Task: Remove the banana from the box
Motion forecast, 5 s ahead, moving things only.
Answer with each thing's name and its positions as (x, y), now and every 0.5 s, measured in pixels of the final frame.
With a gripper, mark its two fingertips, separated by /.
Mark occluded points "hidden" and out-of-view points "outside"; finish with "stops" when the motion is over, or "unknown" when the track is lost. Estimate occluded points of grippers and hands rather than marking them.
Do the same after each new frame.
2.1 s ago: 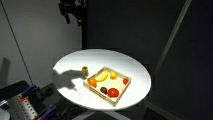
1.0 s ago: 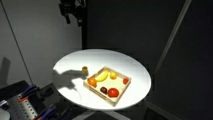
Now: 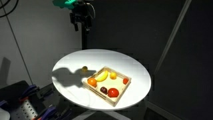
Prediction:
gripper: (87, 35)/(77, 32) (91, 39)/(82, 36) (95, 43)/(86, 40) (96, 47)/(88, 44) (99, 53)/(91, 49) (101, 58)/(92, 54) (103, 62)/(95, 57) (106, 64)/(99, 60) stops

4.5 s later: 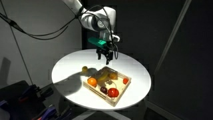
gripper: (107, 64)/(99, 60) (107, 65)/(100, 60) (109, 66)/(101, 62) (109, 68)/(102, 63) (110, 70)/(102, 65) (111, 71)/(103, 67) (110, 73)/(102, 69) (109, 75)/(102, 71) (109, 77)/(102, 72) (109, 78)/(102, 73) (109, 79)/(102, 75)

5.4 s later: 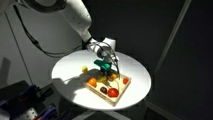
yellow banana: (103, 78) (104, 76) (105, 73) (104, 69) (103, 65) (101, 62) (96, 61) (94, 61) (93, 61) (93, 62) (91, 61)
gripper: (108, 79)/(104, 77) (108, 78)/(105, 76) (110, 74)/(107, 72) (111, 70)/(107, 68) (109, 65)/(105, 63) (106, 62)/(102, 61) (101, 62)/(97, 61) (99, 61)/(95, 60) (98, 62)/(94, 61) stops

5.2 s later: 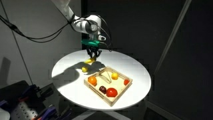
yellow banana: (90, 60) (87, 59) (83, 58) (79, 58) (77, 60) (74, 63) (72, 65) (72, 69) (72, 71) (72, 72) (73, 73)
gripper: (95, 61)/(92, 60) (92, 58)/(88, 57) (87, 57)/(83, 56) (83, 58)/(79, 57) (80, 60)/(76, 59) (78, 62)/(73, 62) (76, 64)/(72, 64) (76, 68)/(72, 68) (76, 71)/(72, 70) (76, 71)/(72, 70) (79, 70)/(70, 69)

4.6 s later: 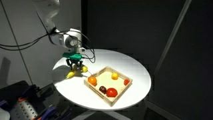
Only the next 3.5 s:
gripper: (77, 71)/(72, 70) (79, 70)/(70, 68) (81, 66)/(72, 65) (83, 62)/(74, 60) (84, 60)/(76, 57) (83, 56)/(76, 53) (83, 50)/(75, 48) (81, 48)/(73, 46)

